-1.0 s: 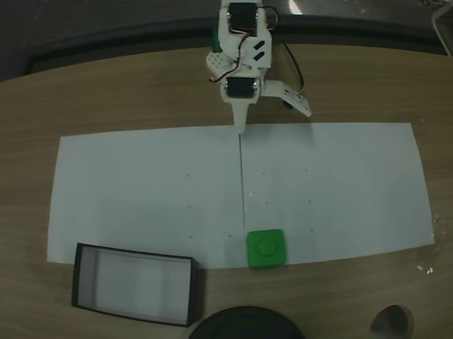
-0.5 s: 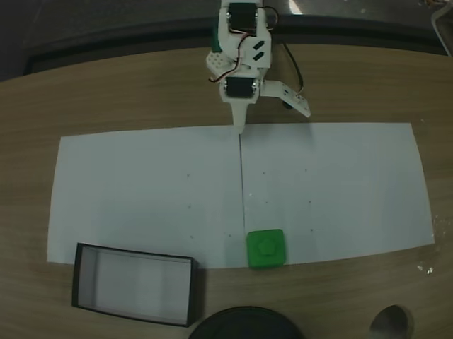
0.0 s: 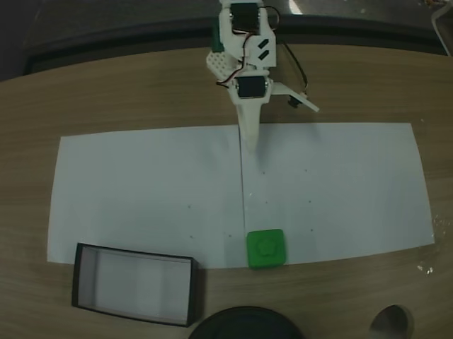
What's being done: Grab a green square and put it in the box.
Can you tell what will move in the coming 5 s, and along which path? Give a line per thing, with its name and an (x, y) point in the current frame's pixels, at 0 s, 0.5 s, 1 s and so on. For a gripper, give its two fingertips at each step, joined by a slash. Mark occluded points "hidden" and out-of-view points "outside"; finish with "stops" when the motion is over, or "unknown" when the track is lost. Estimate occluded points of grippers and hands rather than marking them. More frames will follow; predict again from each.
green square block: (266, 249) (266, 249) (266, 249) (266, 249) (265, 246) (211, 264) (177, 271) (150, 275) (134, 277) stops
white robot gripper: (251, 152)/(251, 148) (252, 131)/(251, 129) (277, 221)/(271, 193) (275, 265)/(270, 222) (269, 266)/(267, 232) (208, 281)/(213, 248) (162, 287)/(177, 253) (123, 290)/(149, 253) (124, 270)/(140, 250) (216, 156)/(217, 152) outside

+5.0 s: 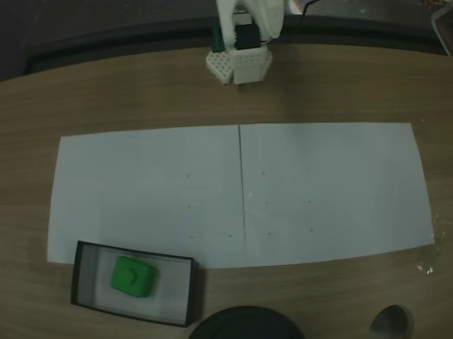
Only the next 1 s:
white robot gripper: outside (248, 124)/(248, 121) (249, 150)/(248, 145)

